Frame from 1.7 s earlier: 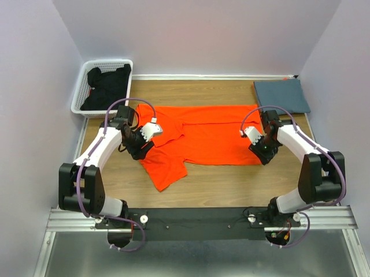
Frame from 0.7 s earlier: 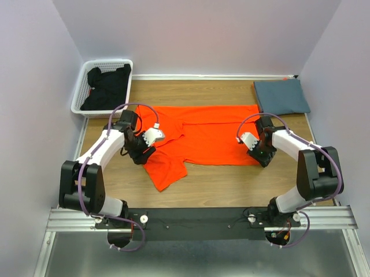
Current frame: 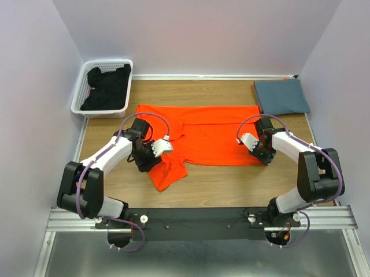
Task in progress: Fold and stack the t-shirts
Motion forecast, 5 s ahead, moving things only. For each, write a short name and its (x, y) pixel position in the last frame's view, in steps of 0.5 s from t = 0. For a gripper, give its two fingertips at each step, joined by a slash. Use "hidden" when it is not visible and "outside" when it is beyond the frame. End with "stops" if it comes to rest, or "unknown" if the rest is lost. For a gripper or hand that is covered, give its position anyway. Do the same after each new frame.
orange t-shirt: (195, 138) (195, 138) (195, 138) (197, 138) (197, 135) (197, 132) stops
robot's left gripper: (147, 161)/(149, 171) (147, 166)/(147, 166) (145, 163)/(145, 163) (143, 162)/(143, 162) (143, 143)/(143, 143) (143, 132)/(143, 132) (143, 131)/(143, 131) (143, 130)/(143, 130) (144, 126)/(144, 126) (147, 128)/(147, 128) (149, 124)/(149, 124)
robot's right gripper: (266, 164)/(266, 164) (266, 163)/(266, 163) (267, 157)/(267, 157) (271, 158)/(271, 158) (268, 144)/(268, 144) (265, 134)/(265, 134) (262, 130)/(262, 130) stops

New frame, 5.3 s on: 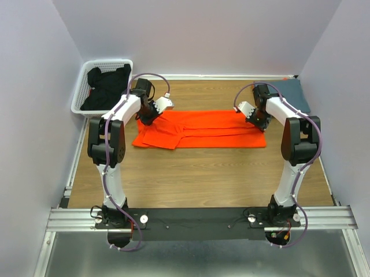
robot's left gripper: (149, 124)/(150, 124) (135, 121)/(139, 127) (130, 139)/(137, 145) (133, 143)/(137, 147) (133, 151)/(133, 151) (130, 143)/(133, 147) (141, 149)/(144, 152) (154, 148)/(157, 153) (163, 151)/(165, 163) (162, 148)/(164, 154) (163, 145)/(165, 156)
robot's right gripper: (262, 131)/(262, 131) (265, 131)/(269, 128) (262, 137)/(269, 136) (262, 147)/(263, 146) (264, 149)/(264, 149) (263, 142)/(270, 140) (248, 138)/(251, 137) (247, 141)/(250, 141) (248, 143)/(251, 142) stops

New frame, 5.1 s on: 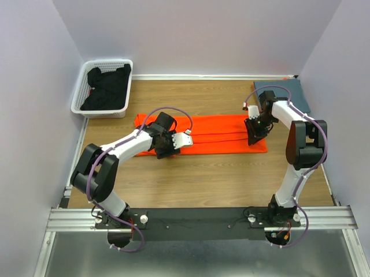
robot's left gripper: (164, 145)/(166, 156) (167, 147)/(169, 157) (167, 147)/(168, 153) (168, 141)/(168, 141) (164, 122)/(164, 122) (164, 118)/(167, 124) (147, 136)/(151, 141) (139, 143)/(142, 148) (145, 131)/(149, 135) (156, 132)/(160, 135) (160, 108)/(165, 111)
robot's right gripper: (249, 144)/(252, 144) (249, 144)/(252, 144) (249, 145)/(252, 144) (249, 145)/(252, 144) (250, 144)/(251, 144) (252, 139)/(253, 139) (255, 137)/(256, 137) (257, 137)/(258, 136) (252, 123)/(254, 122) (249, 128)/(250, 128) (244, 155)/(245, 155)

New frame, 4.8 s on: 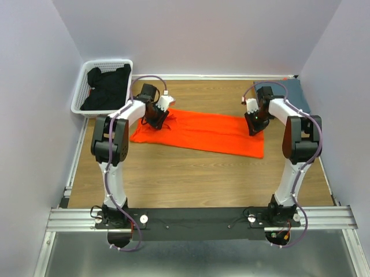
orange t-shirt: (199, 132) (201, 135) (202, 137) (195, 136) (194, 136) (194, 135) (193, 127) (197, 124) stops
robot's left gripper: (156, 125)/(160, 128) (160, 90)/(166, 95) (166, 118)/(168, 119) (178, 104)/(180, 106) (174, 101)/(178, 104) (179, 115)/(182, 117) (178, 110)/(181, 111) (178, 107)/(181, 109) (162, 70)/(175, 82) (170, 135)/(173, 152) (180, 165)/(177, 177)
robot's right gripper: (250, 136)/(251, 136) (237, 145)/(238, 145) (236, 151)/(236, 151) (214, 170)/(214, 169) (211, 129)/(213, 128) (208, 114)/(209, 114) (211, 107)/(212, 106) (212, 101)/(214, 101) (216, 77)/(232, 69) (211, 152)/(218, 137) (217, 174)/(218, 162)

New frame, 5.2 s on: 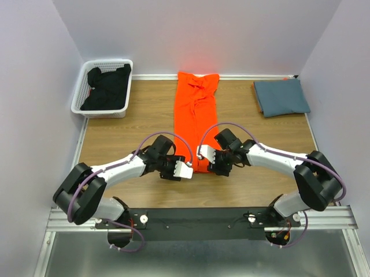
orange t-shirt: (197, 124) (197, 125) (197, 128) (197, 125) (197, 118) (197, 116) (197, 114) stops
robot's left gripper: (179, 166)/(177, 176) (180, 167)/(179, 168) (178, 176)/(178, 176) (179, 157)/(179, 157) (179, 128)/(179, 128) (178, 117)/(178, 117) (179, 115)/(179, 115) (174, 99)/(175, 106) (182, 116)/(185, 120) (179, 111)/(182, 113) (179, 120)/(181, 120)
robot's right gripper: (216, 174)/(217, 163) (214, 170)/(215, 167) (218, 179)/(218, 179) (217, 155)/(217, 155) (217, 132)/(217, 132) (215, 119)/(215, 119) (214, 118)/(214, 118) (216, 104)/(220, 97) (207, 117)/(210, 116) (204, 117)/(206, 116) (208, 114)/(211, 115)

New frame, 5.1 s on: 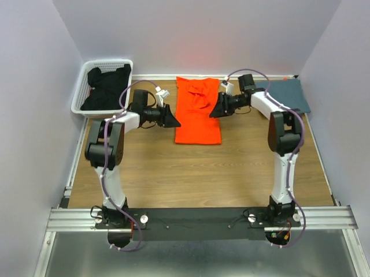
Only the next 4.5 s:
robot's left gripper: (178, 123)/(181, 125) (196, 144)/(198, 145) (188, 147)/(190, 148) (192, 142)/(194, 144) (183, 143)/(185, 143) (174, 128)/(177, 132) (181, 139)/(181, 146) (179, 143)/(179, 149) (181, 144)/(180, 144) (180, 143)/(180, 143)
robot's right gripper: (209, 117)/(213, 117) (200, 140)/(202, 142) (204, 147)/(205, 150) (204, 141)/(206, 142) (208, 145)/(210, 147) (220, 129)/(223, 126) (219, 143)/(221, 138) (217, 148)/(218, 142) (217, 146)/(217, 144) (218, 142)/(218, 142)

